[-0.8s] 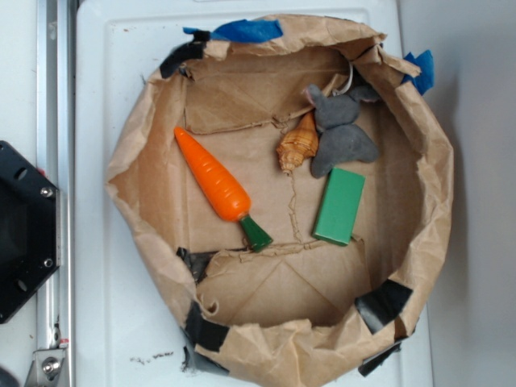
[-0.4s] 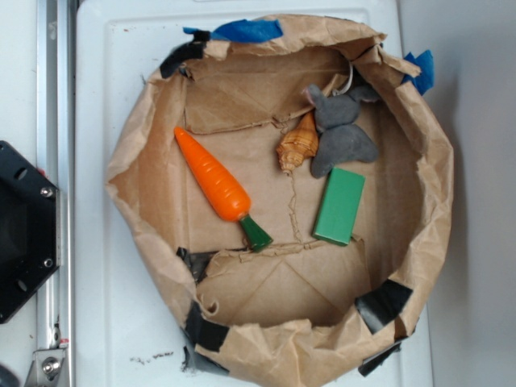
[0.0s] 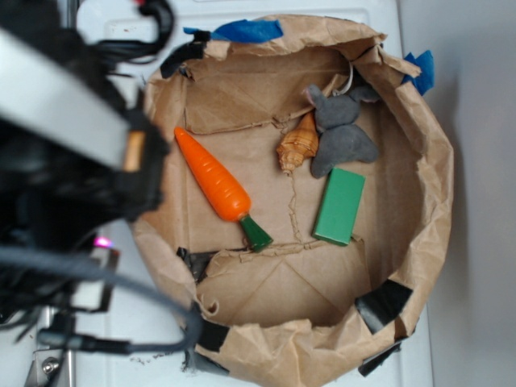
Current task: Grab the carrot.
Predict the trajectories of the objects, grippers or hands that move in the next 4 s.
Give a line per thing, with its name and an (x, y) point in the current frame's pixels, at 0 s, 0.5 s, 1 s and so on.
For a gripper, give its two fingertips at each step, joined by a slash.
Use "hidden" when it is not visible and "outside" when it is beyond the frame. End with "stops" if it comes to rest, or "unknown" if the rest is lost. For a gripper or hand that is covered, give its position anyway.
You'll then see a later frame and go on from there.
orange toy carrot: (221, 187) (221, 187) (221, 187) (221, 187) (222, 189) (223, 191) (221, 192) (231, 220) (216, 206)
orange-brown conch shell: (298, 145) (298, 145) (298, 145) (305, 146) (311, 150) stops
robot's right gripper: (118, 140)/(99, 263) (237, 154)/(185, 247) (269, 126)/(228, 197) (271, 143)/(232, 203) (262, 199)/(219, 253) (259, 206)/(227, 247) (254, 208)/(226, 246) (270, 223)/(241, 272) (265, 190)/(270, 258)

